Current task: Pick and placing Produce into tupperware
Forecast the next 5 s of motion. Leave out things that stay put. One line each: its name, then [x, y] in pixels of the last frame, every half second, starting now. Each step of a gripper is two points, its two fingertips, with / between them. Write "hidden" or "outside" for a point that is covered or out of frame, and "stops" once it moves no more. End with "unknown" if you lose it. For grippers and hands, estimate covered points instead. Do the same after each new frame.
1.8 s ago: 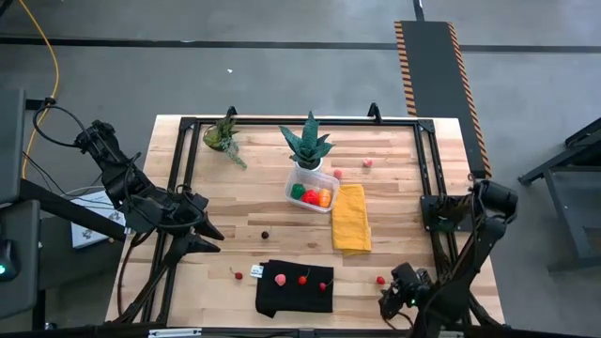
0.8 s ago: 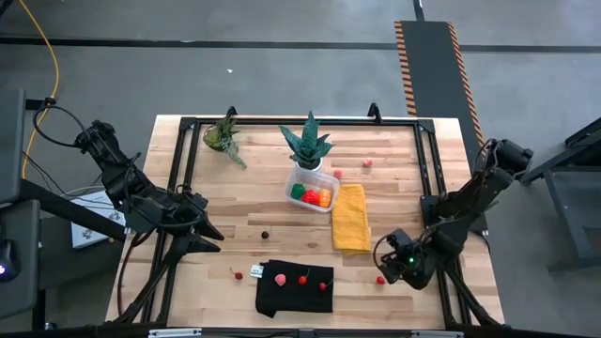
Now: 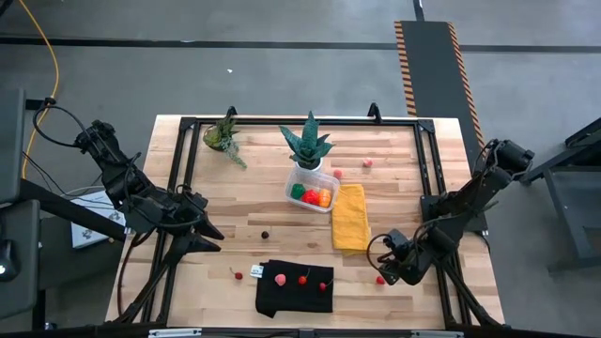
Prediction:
robot's right gripper: [384, 272]/[391, 265] [386, 275]/[393, 268] [380, 281]/[386, 272] [378, 284]/[384, 274] [376, 284]/[383, 274] [377, 286]/[383, 276] [377, 286]/[383, 277] [378, 284]/[381, 279] [371, 280]/[374, 276] [339, 248]/[341, 244] [321, 210]/[323, 207]

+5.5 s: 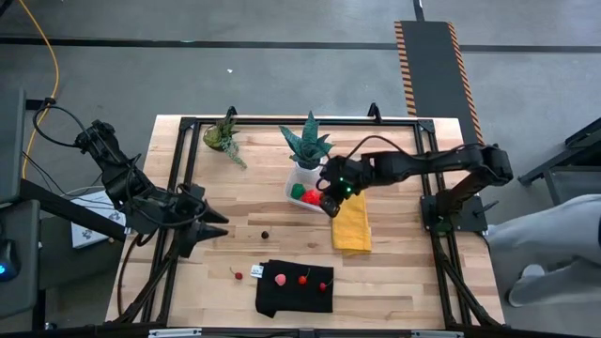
robot's left gripper: [229, 222]/[228, 232] [230, 215]/[230, 224] [230, 211]/[230, 221] [229, 213]/[230, 223] [229, 213]/[229, 223] [229, 213]/[229, 223] [229, 211]/[229, 222] [225, 212]/[225, 223] [237, 207]/[237, 219] [256, 211]/[256, 222] [248, 213]/[252, 222]
robot's right gripper: [321, 199]/[323, 195] [325, 187]/[326, 182] [329, 187]/[330, 182] [321, 191]/[322, 186] [320, 191]/[321, 186] [320, 192]/[322, 186] [337, 173]/[341, 166] [348, 181]/[352, 176] [345, 187]/[349, 183] [352, 188]/[356, 183] [361, 188]/[365, 182]

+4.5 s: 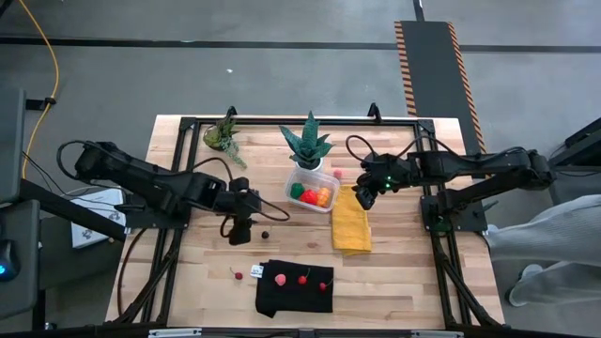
robot's left gripper: [256, 211]/[256, 222] [248, 213]/[252, 222] [251, 209]/[255, 218] [253, 212]/[257, 221] [259, 224]/[261, 233] [260, 231]/[261, 241] [261, 229]/[263, 239] [264, 228]/[266, 238] [265, 226]/[267, 235] [264, 229]/[266, 239] [266, 230]/[267, 240]
robot's right gripper: [352, 188]/[356, 183] [361, 188]/[365, 182] [366, 185]/[370, 179] stops

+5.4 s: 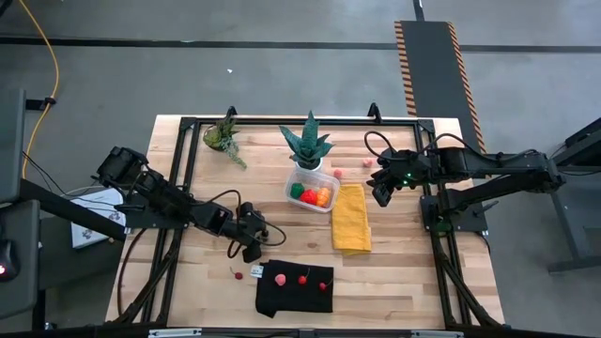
dark blackberry: [265, 235] [265, 235] [268, 232] hidden hidden hidden hidden hidden hidden [296, 196] [296, 196]
robot's left gripper: [265, 230]/[267, 240] [266, 232]/[268, 238] [273, 231]/[275, 237] [279, 217]/[281, 224] [286, 192]/[288, 198] [292, 180]/[292, 187] [298, 184]/[298, 190] [299, 181]/[300, 190] [299, 183]/[300, 191] [281, 184]/[282, 188] [258, 213]/[258, 215]

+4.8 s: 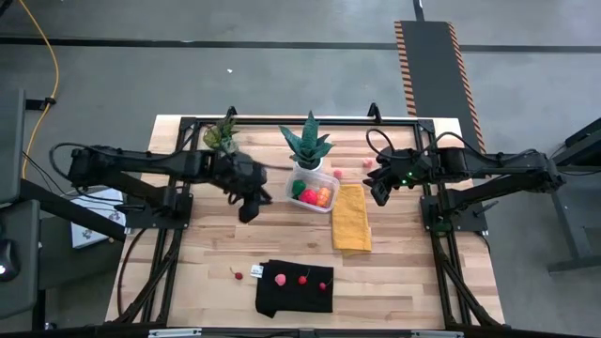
robot's left gripper: [272, 198]/[272, 201] [240, 224]/[240, 225] [224, 237]/[224, 237] [211, 257]/[211, 257] [213, 265]/[213, 265] [211, 268]/[211, 269] [207, 277]/[207, 277] stops
robot's right gripper: [363, 182]/[367, 176] [363, 195]/[367, 189] [344, 216]/[346, 210] [346, 232]/[348, 225] [340, 259]/[341, 250] [323, 273]/[325, 264] [320, 288]/[322, 279] [321, 292]/[325, 281] stops

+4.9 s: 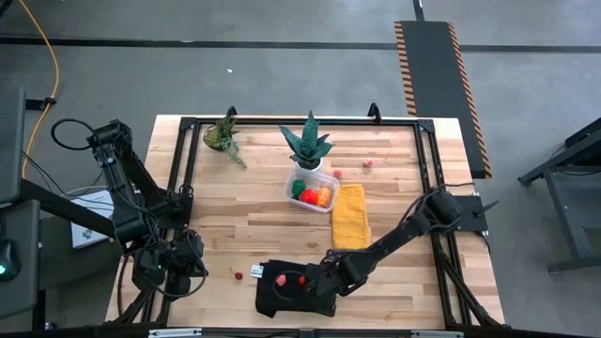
robot's right gripper: [320, 293]/[323, 280] [322, 296]/[326, 283] [322, 295]/[324, 285] [322, 294]/[324, 289] [314, 281]/[315, 277] [303, 243]/[305, 239] [313, 206]/[316, 203] [318, 183]/[321, 181] [318, 183]/[321, 180] [317, 185]/[322, 180] [301, 220]/[305, 214]

